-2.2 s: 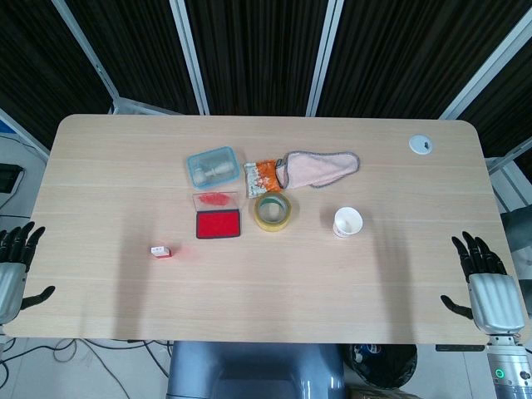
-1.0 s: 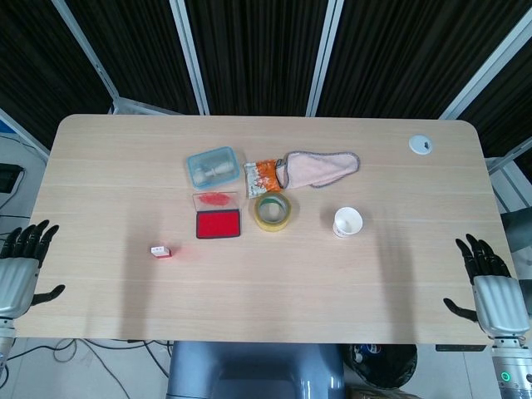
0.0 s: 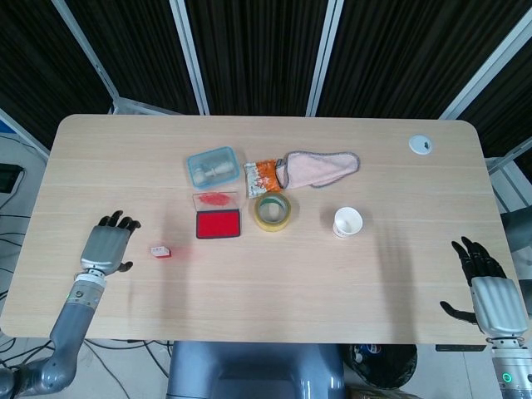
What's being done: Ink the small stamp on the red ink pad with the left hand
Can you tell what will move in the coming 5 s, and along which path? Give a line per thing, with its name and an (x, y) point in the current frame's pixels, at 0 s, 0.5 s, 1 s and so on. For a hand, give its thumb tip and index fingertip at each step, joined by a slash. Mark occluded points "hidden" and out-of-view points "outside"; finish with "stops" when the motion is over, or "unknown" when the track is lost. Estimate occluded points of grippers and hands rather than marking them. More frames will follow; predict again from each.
small white and red stamp: (161, 252) (161, 252) (161, 252) (161, 252) (162, 252) (164, 249) (170, 238) (189, 225) (202, 221) hidden hidden
left robot hand: (132, 263)/(140, 225) (147, 261)/(154, 231) (156, 259)/(162, 234) (159, 258)/(165, 239) (162, 257)/(166, 242) (164, 254)/(168, 241) (170, 243)/(175, 230) (188, 231)/(194, 218) (201, 226)/(208, 215) (206, 227)/(211, 216) (207, 226)/(213, 215)

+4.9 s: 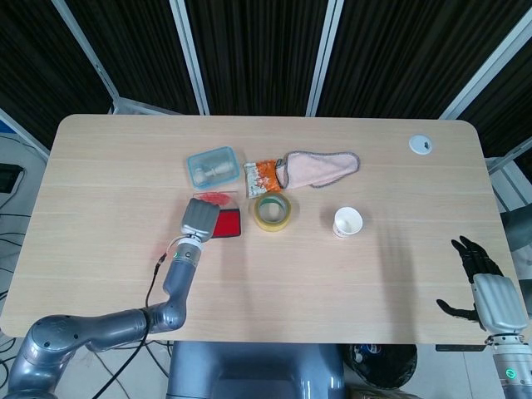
small white and red stamp: hidden hidden hidden hidden hidden hidden (195, 225) (174, 237) (174, 245) (177, 249) (178, 250)
left robot hand: (207, 226)/(213, 215) (207, 226)/(213, 216) (206, 226)/(212, 216) (205, 226)/(211, 216) (206, 226)/(212, 216) (204, 225)/(210, 215) (193, 230)/(199, 219) (172, 243)/(178, 231) (172, 250)/(179, 239) (176, 254)/(183, 242) (176, 255)/(186, 238)

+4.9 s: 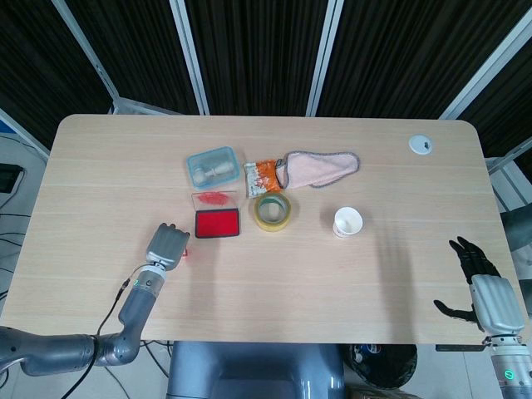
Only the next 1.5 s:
left robot hand: (176, 255)/(185, 240) (177, 255)/(187, 228) (159, 256)/(173, 213) (119, 257)/(125, 203)

